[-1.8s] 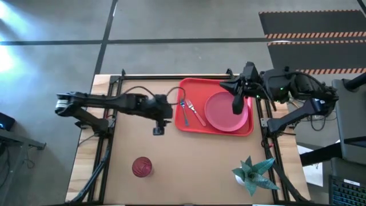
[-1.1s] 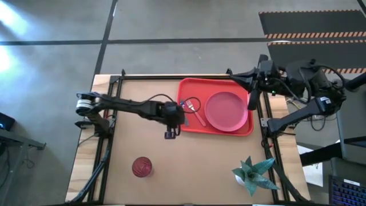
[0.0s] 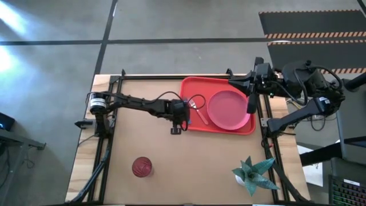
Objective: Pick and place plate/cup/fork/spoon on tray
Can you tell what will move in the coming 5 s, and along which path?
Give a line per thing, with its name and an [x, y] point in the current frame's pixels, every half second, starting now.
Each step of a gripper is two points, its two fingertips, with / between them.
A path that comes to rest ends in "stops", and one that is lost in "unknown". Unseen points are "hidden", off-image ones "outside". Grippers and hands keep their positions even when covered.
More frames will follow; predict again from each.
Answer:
red tray: [217, 105] [212, 109] [207, 112] [201, 115] [200, 117] [199, 119] stops
pink plate: [229, 110] [223, 113] [218, 116] [213, 120] [211, 121] [210, 123] stops
small blue-handled utensil: [187, 112] [182, 116] [177, 120] [172, 124] [170, 126] [168, 129] [166, 131] stops
pink-handled fork: [198, 112] [193, 116] [188, 120] [183, 124] [181, 126] [180, 128] stops
robot's left gripper: [184, 120]/[184, 120] [183, 122]/[183, 122] [179, 126]/[179, 126] [168, 139]/[168, 139] [166, 145]/[166, 145] [171, 113]/[171, 113] [156, 95]/[156, 95] [153, 93]/[153, 93] [148, 91]/[148, 91] stops
robot's right gripper: [228, 82]/[228, 81] [226, 82]/[227, 82] [225, 83]/[226, 83] [225, 83]/[226, 83] [225, 83]/[226, 83] [222, 90]/[222, 90] [225, 113]/[225, 112] [192, 138]/[192, 138] [191, 134]/[191, 134] [199, 131]/[199, 131] [196, 139]/[196, 138]

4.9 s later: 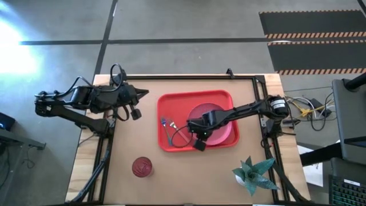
robot's left gripper: [148, 91]/[148, 91] [147, 91]/[147, 91] [147, 91]/[147, 91] [146, 90]/[146, 90] [145, 90]/[145, 90] [140, 89]/[140, 89] [133, 89]/[133, 89] [136, 130]/[136, 130] [143, 144]/[143, 147] [145, 150]/[144, 154] [143, 154]/[143, 159]
robot's right gripper: [199, 138]/[199, 137] [194, 137]/[194, 136] [190, 137]/[190, 137] [185, 133]/[185, 133] [184, 136]/[184, 136] [167, 133]/[167, 133] [164, 133]/[164, 128] [169, 119]/[168, 112] [179, 116]/[179, 109] [192, 103]/[192, 96] [219, 84]/[219, 77]

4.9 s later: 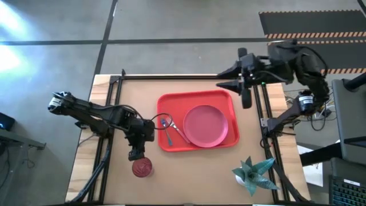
translucent red cup: [143, 167] [143, 166] [144, 165] [158, 162] [169, 153] [174, 116] [170, 98] [168, 101] [173, 102] [174, 103] [177, 98]
robot's left gripper: [144, 153]/[144, 158] [144, 156]/[143, 161] [147, 157]/[147, 162] [159, 155]/[159, 155] [169, 152]/[169, 152] [173, 109]/[173, 109] [172, 86]/[172, 86] [169, 97]/[169, 97] [175, 95]/[175, 95] [176, 94]/[176, 96] [181, 88]/[181, 89]

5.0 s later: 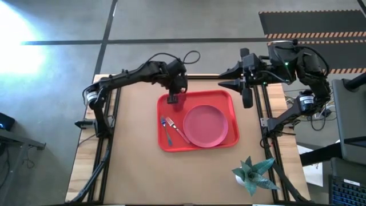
robot's left gripper: [181, 89]/[181, 90] [171, 75]/[171, 76] [144, 83]/[144, 85] [132, 92]/[132, 94] [124, 96]/[124, 98] [125, 99]/[126, 100] stops
robot's right gripper: [219, 84]/[219, 78] [215, 86]/[216, 81] [192, 98]/[192, 93] [184, 107]/[184, 103] [185, 98]/[185, 94] [184, 96]/[184, 92] [181, 103]/[181, 99] [181, 101]/[181, 98] [182, 98]/[182, 95] [183, 96]/[182, 93] [182, 99]/[181, 96]

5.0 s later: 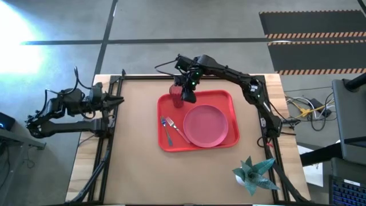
translucent red cup: [178, 95] [178, 95] [178, 95] [178, 95] [178, 95] [178, 95] [179, 95] [187, 88] [205, 83] [217, 90] [221, 94]
robot's right gripper: [182, 100]/[181, 96] [180, 99]/[180, 96] [186, 95]/[185, 91] [185, 99]/[184, 94] [181, 101]/[180, 96] [181, 100]/[180, 95] [181, 102]/[180, 98] [183, 92]/[183, 92] [203, 86]/[203, 86] [214, 96]/[214, 96] [216, 101]/[216, 101]

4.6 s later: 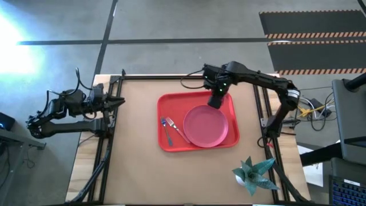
robot's right gripper: [215, 96]/[215, 96] [216, 102]/[216, 102] [216, 99]/[216, 99] [215, 100]/[216, 99] [212, 93]/[213, 91] [204, 105]/[204, 105] [197, 131]/[197, 131] [194, 139]/[194, 139] [193, 141]/[193, 141] [187, 140]/[188, 140] [192, 115]/[192, 115]

